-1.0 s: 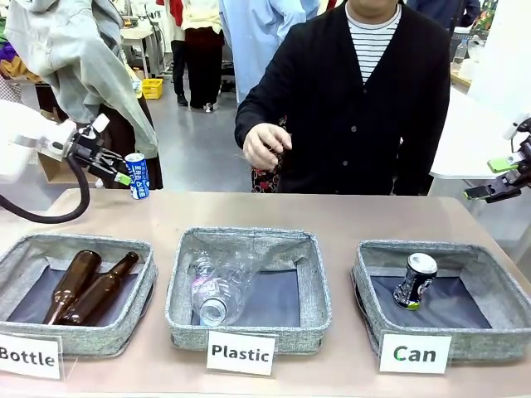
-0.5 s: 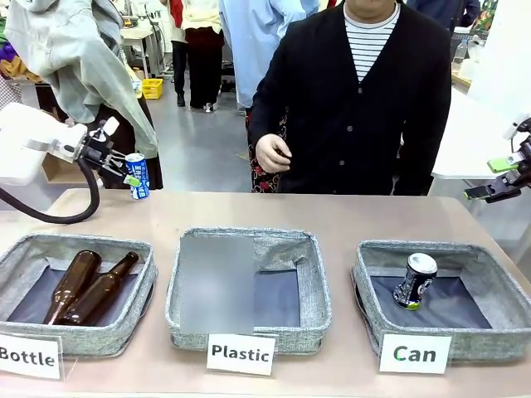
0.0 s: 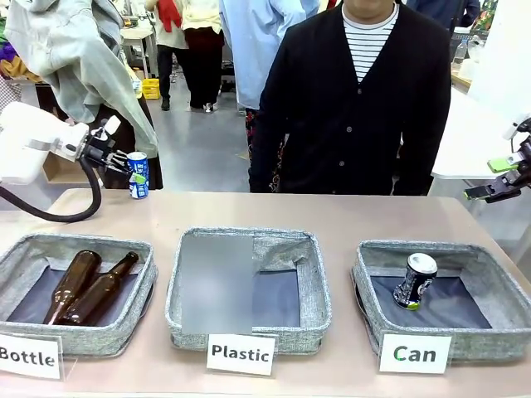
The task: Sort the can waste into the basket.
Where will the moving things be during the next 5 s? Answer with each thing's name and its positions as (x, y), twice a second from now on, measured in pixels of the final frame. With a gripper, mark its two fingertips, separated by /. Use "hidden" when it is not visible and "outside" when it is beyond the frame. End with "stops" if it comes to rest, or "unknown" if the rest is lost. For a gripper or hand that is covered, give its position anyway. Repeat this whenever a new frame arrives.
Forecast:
blue drink can: (138, 175) (118, 161) (76, 151) (68, 196) (102, 180) (273, 131) (364, 183) (398, 221) (398, 229) (412, 232) (393, 273)
black drink can: (416, 281) (416, 281) (416, 281) (416, 281) (416, 281) (416, 281) (416, 281) (416, 281) (416, 281) (416, 281) (429, 279)
robot's left gripper: (144, 182)/(147, 174) (138, 167)/(140, 164) (91, 163)/(92, 162) (82, 215)/(83, 215) (121, 195)/(122, 195) (297, 140)/(298, 140) (382, 196)/(382, 196) (407, 253)/(407, 252) (406, 255)/(405, 250) (425, 261)/(423, 248) (425, 263)/(422, 242)
robot's right gripper: (465, 195)/(487, 167) (465, 195)/(487, 167) (465, 195)/(488, 167) (466, 195)/(487, 166) (474, 202)/(490, 173) outside/(529, 219) outside outside stops

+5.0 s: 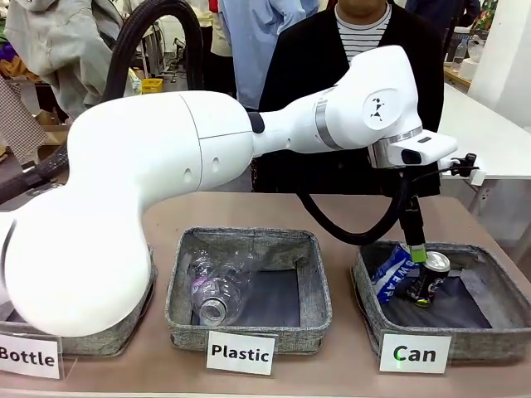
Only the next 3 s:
blue drink can: (393, 273) (397, 277) (401, 280) stops
black drink can: (429, 279) (432, 282) (436, 285) stops
robot's left gripper: (425, 263)/(422, 242) (424, 247)/(420, 225) (383, 175)/(364, 167) (275, 150)/(253, 168) (78, 163)/(99, 197) (52, 195)/(81, 222) (47, 187)/(76, 216)
robot's right gripper: outside outside outside (463, 177)/(454, 137) (388, 188)/(384, 143) (372, 197)/(368, 161) (371, 194)/(370, 156)

